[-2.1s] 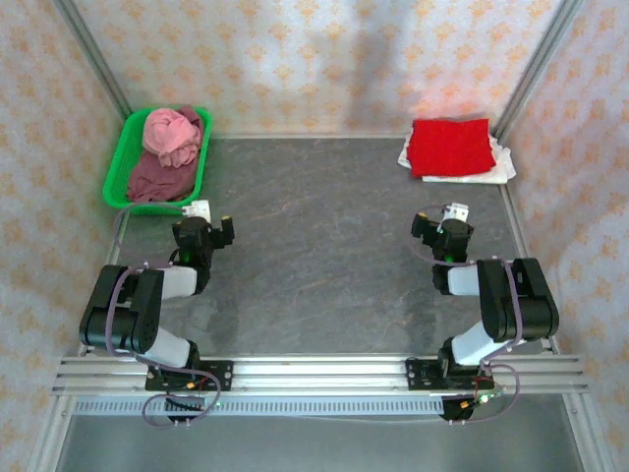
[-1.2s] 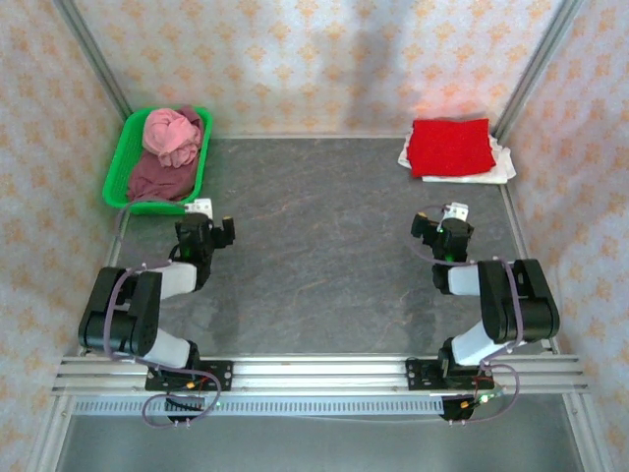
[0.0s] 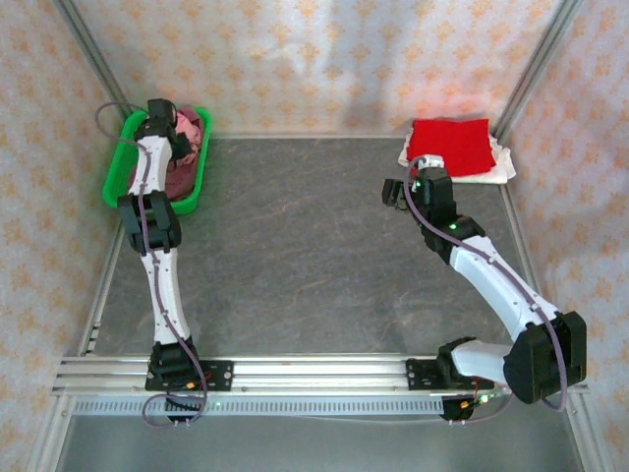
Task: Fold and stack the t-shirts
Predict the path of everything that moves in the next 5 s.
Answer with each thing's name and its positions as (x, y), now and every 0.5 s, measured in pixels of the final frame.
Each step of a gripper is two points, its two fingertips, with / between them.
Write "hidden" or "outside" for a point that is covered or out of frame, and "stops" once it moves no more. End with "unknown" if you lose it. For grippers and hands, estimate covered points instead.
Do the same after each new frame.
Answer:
pink t-shirt: (175, 138) (164, 123) (277, 149) (334, 193) (336, 197) (336, 197) (334, 197) (333, 195) (327, 190) (317, 202) (302, 210)
robot's left gripper: (179, 151)/(180, 151) (155, 83)/(156, 82) (249, 59)/(255, 59) (289, 191)/(306, 191) (321, 239)/(337, 243) (325, 234)/(325, 234) (310, 209)/(324, 214) (307, 230)/(312, 233) (281, 209)/(281, 209) (240, 165)/(240, 165) (176, 160)/(176, 160)
robot's right gripper: (389, 185)/(420, 183) (384, 183)/(414, 182) (387, 169)/(418, 170) (383, 186)/(413, 186) (357, 207)/(376, 207) (358, 213)/(374, 216) (351, 218)/(367, 220) (350, 221)/(357, 222) (359, 203)/(359, 203) (389, 173)/(389, 173) (440, 169)/(440, 169)

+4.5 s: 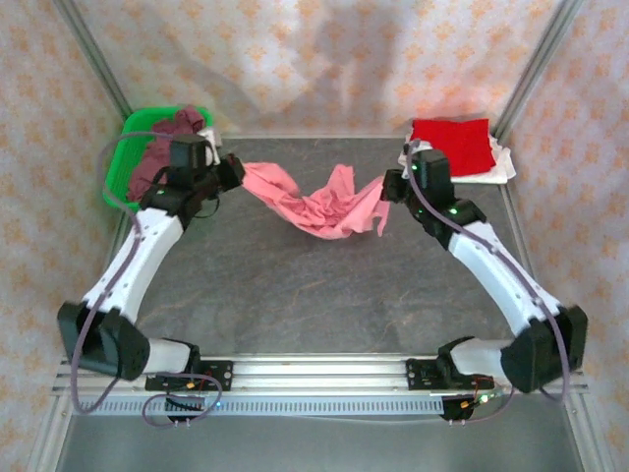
pink t-shirt: (317, 202) (301, 210) (285, 219) (298, 214) (310, 204) (313, 202) (313, 202) (312, 201) (308, 197) stops
robot's left gripper: (244, 168)/(244, 168) (179, 160)/(179, 160) (112, 149)/(112, 149) (218, 85)/(232, 82) (269, 184)/(286, 184) (283, 270)/(303, 271) (291, 300)/(311, 305) (286, 293)/(286, 293) (250, 273)/(250, 273) (243, 273)/(243, 273) (242, 267)/(242, 267)
robot's right gripper: (386, 175)/(386, 175) (437, 168)/(437, 168) (462, 159)/(462, 159) (414, 130)/(421, 131) (400, 166)/(415, 169) (398, 205)/(412, 208) (394, 202)/(409, 206) (402, 198)/(417, 203) (434, 211)/(447, 219) (417, 217)/(428, 223) (419, 223)/(419, 223)

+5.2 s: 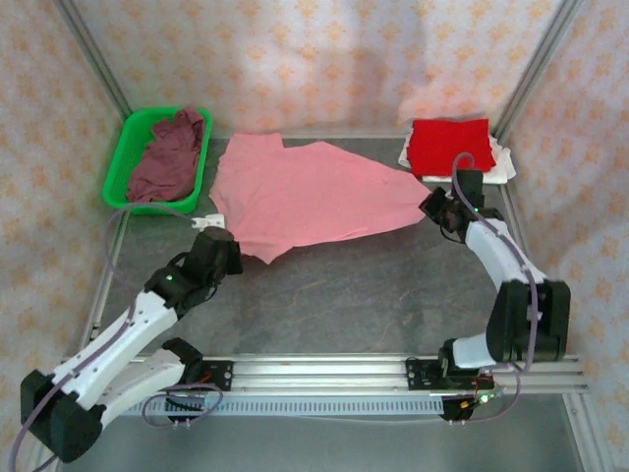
pink t-shirt: (303, 196) (313, 204) (313, 231) (311, 249) stops
robot's left gripper: (231, 247)/(231, 247) (161, 194)/(161, 194) (87, 146)/(87, 146) (215, 112)/(215, 112) (244, 119)/(260, 121) (250, 176)/(267, 173) (261, 178)/(275, 175) (267, 181)/(271, 180) (271, 174)/(277, 173) (267, 187)/(272, 185) (270, 185)/(270, 185)
robot's right gripper: (426, 204)/(426, 204) (455, 186)/(455, 186) (493, 170)/(493, 170) (435, 151)/(435, 151) (404, 150)/(418, 158) (387, 178)/(403, 183) (386, 184)/(401, 188) (386, 184)/(401, 188) (386, 186)/(402, 190) stops

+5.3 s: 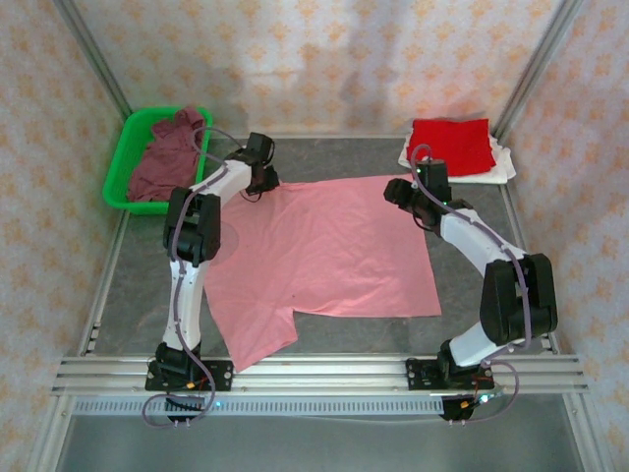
pink t-shirt: (310, 252) (310, 252) (309, 250) (309, 248) (309, 246) (309, 246) (308, 245) (307, 240) (302, 226) stops
robot's left gripper: (268, 186)/(271, 185) (269, 185)/(269, 185) (269, 182)/(269, 182) (279, 151)/(279, 151) (287, 153)/(303, 154) (253, 164)/(261, 161) (247, 188)/(253, 185) (236, 187)/(242, 184) (240, 162)/(246, 159) (234, 160)/(248, 155) (213, 295)/(233, 285)
robot's right gripper: (387, 190)/(404, 194) (387, 191)/(404, 195) (386, 191)/(403, 195) (385, 193)/(401, 197) (382, 195)/(398, 199) (377, 194)/(381, 195) (374, 199)/(374, 199) (363, 180)/(363, 180) (357, 166)/(358, 166) (363, 163)/(377, 166) (382, 235)/(406, 234)

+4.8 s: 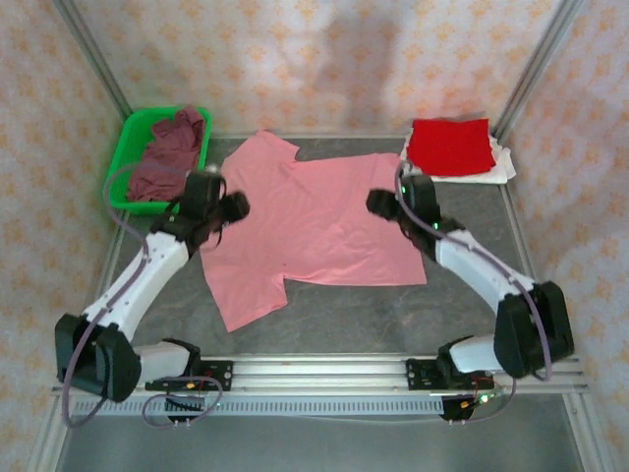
pink t-shirt: (302, 224) (302, 224) (302, 224) (302, 223) (302, 223) (301, 222) (301, 222) (300, 224) (302, 221) (304, 216) (305, 210)
robot's left gripper: (229, 209)/(245, 203) (216, 315)/(236, 304) (227, 332)/(242, 325) (235, 314)/(235, 314) (224, 308)/(224, 308) (218, 312)/(218, 312) (218, 313)/(218, 313) (212, 306)/(212, 306) (206, 294)/(206, 294) (214, 255)/(214, 255) (216, 234)/(216, 234)
robot's right gripper: (370, 198)/(390, 198) (384, 225)/(408, 224) (384, 220)/(407, 221) (391, 217)/(415, 219) (421, 253)/(439, 263) (413, 271)/(427, 279) (414, 272)/(419, 275) (419, 278)/(419, 278) (421, 272)/(421, 272) (419, 253)/(419, 253) (418, 240)/(418, 240)

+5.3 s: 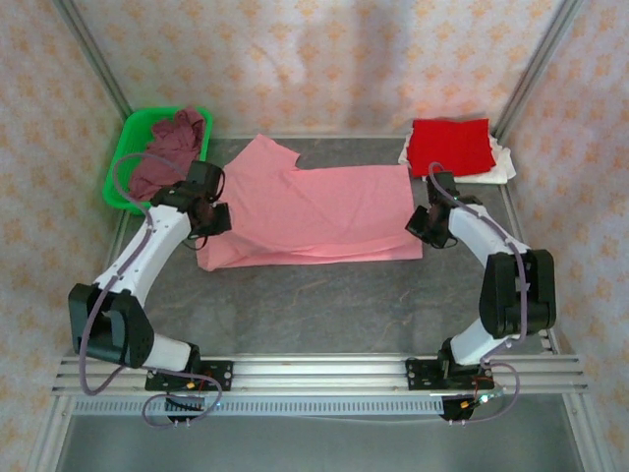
robot's left gripper: (219, 227)/(219, 227) (224, 215)/(224, 215) (224, 181)/(240, 180) (230, 212)/(244, 210) (251, 223)/(264, 221) (261, 221)/(261, 221) (270, 187)/(282, 185) (251, 205)/(264, 201) (224, 231)/(236, 226) (224, 238)/(236, 233) (223, 238)/(234, 232)
robot's right gripper: (415, 233)/(415, 233) (412, 230)/(412, 230) (410, 207)/(417, 210) (402, 212)/(410, 214) (392, 213)/(399, 216) (392, 212)/(400, 214) (390, 212)/(399, 214) (393, 214)/(402, 217) (393, 210)/(405, 213) (400, 225)/(402, 226) (410, 229)/(411, 229)

